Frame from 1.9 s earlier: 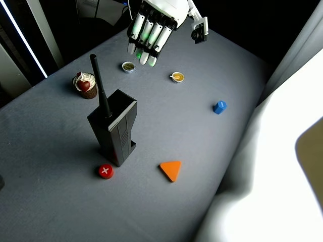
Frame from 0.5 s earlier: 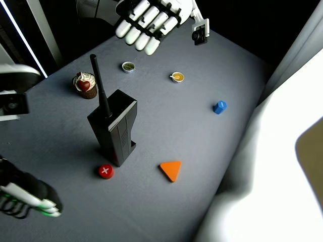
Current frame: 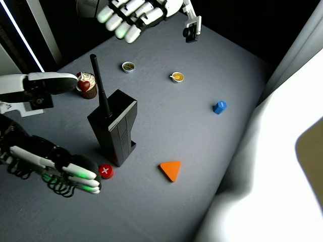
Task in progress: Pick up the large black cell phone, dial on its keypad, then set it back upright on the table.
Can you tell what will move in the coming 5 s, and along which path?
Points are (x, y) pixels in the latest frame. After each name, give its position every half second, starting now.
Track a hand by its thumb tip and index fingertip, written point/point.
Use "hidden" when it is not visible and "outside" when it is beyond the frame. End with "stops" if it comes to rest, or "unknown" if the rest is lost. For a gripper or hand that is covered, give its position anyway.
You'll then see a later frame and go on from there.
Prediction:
large black cell phone: (114, 124) (114, 124) (114, 124) (114, 124) (114, 124) (115, 125) (117, 125) (114, 119) (112, 111) (107, 92) (102, 71)
left robot hand: (77, 81)/(96, 173) (89, 77)/(114, 161) (97, 78)/(127, 163) (100, 80)/(135, 160) (104, 82)/(142, 158) (109, 91)/(146, 158) (112, 98)/(147, 152) (104, 94)/(143, 124) (103, 82)/(134, 98) (91, 60)/(131, 71) (79, 34)/(128, 40)
right robot hand: (110, 0)/(100, 20) (108, 2)/(104, 26) (107, 0)/(102, 26) (106, 0)/(99, 26) (105, 0)/(98, 25) (108, 7)/(102, 32) (115, 21)/(111, 45) (122, 28)/(125, 53) (126, 32)/(127, 56) (138, 37)/(134, 51) (151, 41)/(141, 45)

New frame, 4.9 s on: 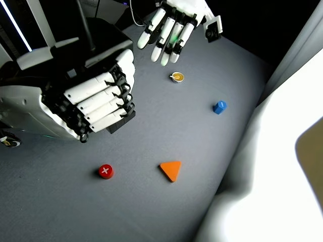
large black cell phone: (103, 77) (98, 49) (95, 42) (93, 37) (91, 38) (88, 37) (88, 37) (89, 37) (86, 43) (89, 54) (92, 59)
left robot hand: (82, 42)/(129, 50) (68, 4)/(124, 0) (62, 2)/(121, 0) (57, 0)/(119, 0) (52, 0)/(116, 0) (49, 0)/(114, 0) (49, 0)/(114, 0) (50, 0)/(115, 0) (47, 0)/(110, 0) (54, 16)/(111, 7) (60, 25)/(110, 15)
right robot hand: (148, 40)/(140, 47) (163, 43)/(144, 39) (161, 49)/(141, 44) (157, 54)/(136, 49) (141, 58)/(119, 41) (152, 54)/(128, 43) (148, 55)/(124, 42) (138, 56)/(115, 39) (143, 50)/(118, 32) (154, 40)/(135, 24) (148, 39)/(134, 36)

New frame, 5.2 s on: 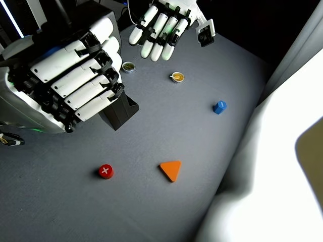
large black cell phone: (93, 60) (92, 81) (94, 89) (97, 95) (99, 101) (100, 105) (101, 110) (99, 113) (97, 114) stops
left robot hand: (62, 26)/(108, 18) (63, 46)/(108, 45) (69, 56)/(112, 61) (76, 66)/(115, 71) (81, 74)/(119, 80) (85, 79)/(120, 85) (88, 84)/(120, 90) (85, 88)/(117, 94) (82, 89)/(115, 96) (81, 92)/(115, 100) (80, 93)/(115, 102)
right robot hand: (144, 40)/(132, 43) (125, 24)/(130, 40) (122, 14)/(132, 39) (123, 10)/(133, 33) (123, 7)/(132, 26) (120, 4)/(122, 19) (116, 1)/(112, 12) (113, 0)/(107, 12) (111, 1)/(104, 16) (109, 2)/(104, 21) (109, 2)/(104, 20)

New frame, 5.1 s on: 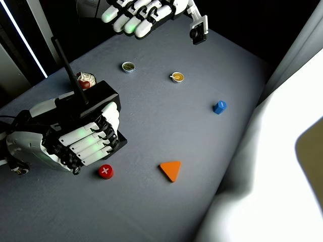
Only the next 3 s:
left robot hand: (80, 93)/(115, 102) (80, 93)/(115, 103) (81, 91)/(124, 115) (63, 79)/(126, 125) (43, 68)/(123, 139) (24, 60)/(118, 139) (9, 54)/(113, 137)

